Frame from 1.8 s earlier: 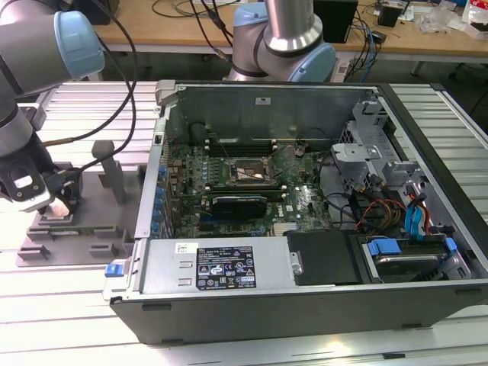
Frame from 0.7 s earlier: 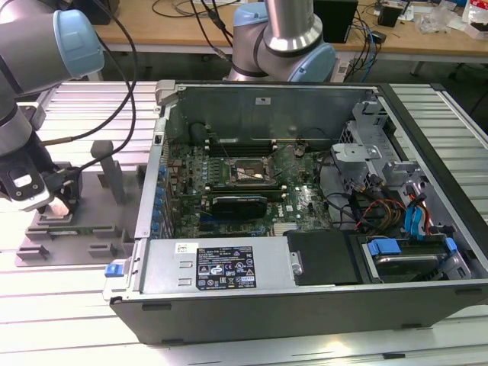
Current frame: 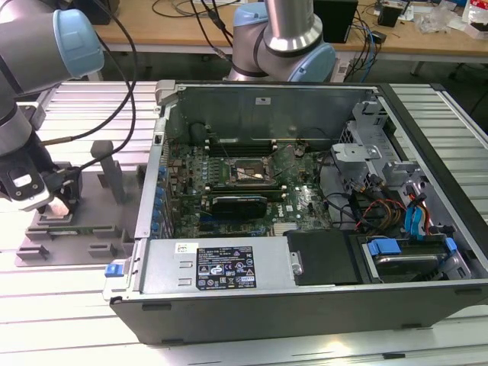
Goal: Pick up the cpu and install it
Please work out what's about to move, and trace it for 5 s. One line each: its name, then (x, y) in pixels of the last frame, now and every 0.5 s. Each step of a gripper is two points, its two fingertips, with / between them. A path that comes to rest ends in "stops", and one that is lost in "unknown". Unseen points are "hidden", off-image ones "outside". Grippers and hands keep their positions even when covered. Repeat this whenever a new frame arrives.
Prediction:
silver square CPU: (57, 209) (54, 205) (51, 200) (48, 196) (46, 192) (43, 189) (39, 184) (35, 178) (32, 173) (29, 168) (27, 164)
gripper: (77, 209)/(52, 211) (75, 206)/(50, 208) (73, 203)/(47, 204) (72, 200)/(46, 202) (68, 195)/(42, 196) (66, 191)/(39, 193) (63, 187)/(36, 188) (60, 181)/(32, 183) (57, 176)/(28, 177) (55, 171)/(26, 172) (53, 167)/(24, 168)

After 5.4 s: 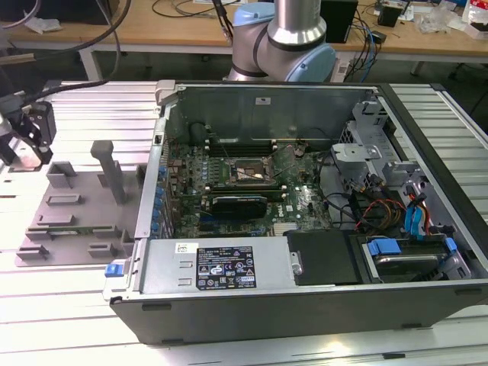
silver square CPU: (25, 161) (23, 158) (20, 154) (18, 150) (16, 146) (14, 142) (11, 136) (8, 129) (4, 122) (1, 115) hidden
gripper: (52, 165)/(23, 166) (50, 161)/(20, 162) (49, 159)/(18, 160) (47, 157)/(17, 158) (45, 152)/(14, 154) (42, 148)/(11, 150) (39, 143)/(7, 145) (34, 136)/(2, 137) (30, 129)/outside (27, 124)/outside (23, 117)/outside

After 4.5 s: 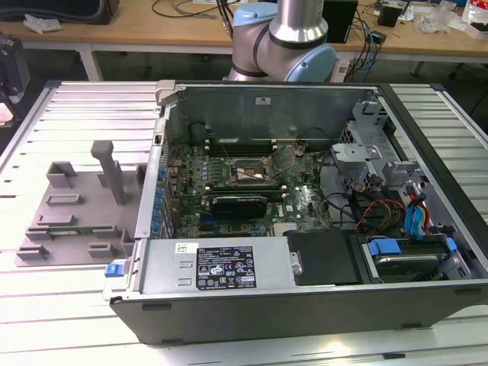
silver square CPU: (1, 115) hidden hidden hidden hidden hidden hidden hidden hidden (21, 50) (41, 50)
gripper: (27, 124)/outside (23, 117)/outside (18, 109)/outside (15, 102)/outside (9, 93)/outside (4, 84)/outside outside outside (1, 59)/outside (38, 61)/outside (75, 62)/(35, 63)

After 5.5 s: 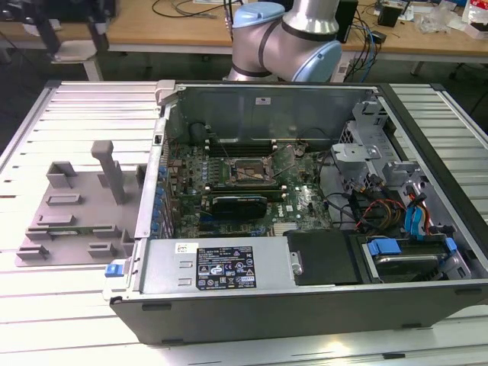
silver square CPU: (75, 52) (100, 53) (125, 55) (150, 56) (165, 57) (177, 62) (196, 69) (207, 78) (218, 86) (229, 94) (238, 102)
gripper: (105, 63)/(66, 64) (127, 64)/(89, 65) (152, 66)/(115, 67) (177, 67)/(140, 68) (186, 68)/(149, 69) (193, 71)/(157, 72) (217, 79)/(182, 80) (230, 85)/(196, 85) (245, 95)/(212, 95) (250, 102)/(218, 102) (253, 109)/(223, 109)

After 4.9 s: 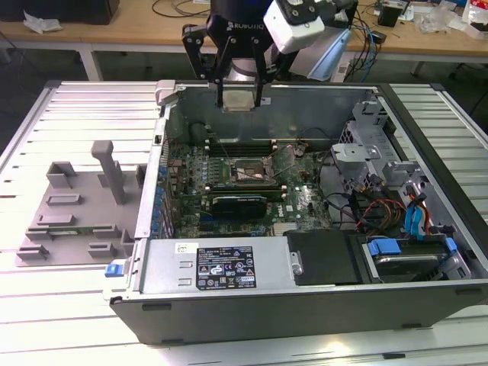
silver square CPU: (238, 101) (240, 106) (243, 112) (246, 118) (248, 123) (248, 126) (248, 129) (248, 132) (248, 135) stops
gripper: (252, 108)/(221, 108) (260, 114)/(230, 115) (265, 121)/(236, 122) (263, 128)/(236, 128) (261, 129)/(235, 130) (260, 131)/(234, 131) (260, 134)/(234, 135) (259, 137)/(234, 137) (259, 139)/(235, 139) (259, 143)/(235, 144) (259, 144)/(235, 145)

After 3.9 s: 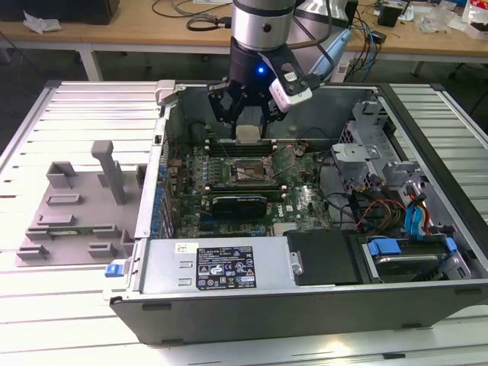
gripper: (259, 138)/(235, 139) (259, 142)/(235, 143) (259, 144)/(235, 145) (259, 144)/(235, 145) (259, 144)/(235, 145) (259, 144)/(235, 144) (260, 145)/(236, 144) (260, 147)/(237, 142) stops

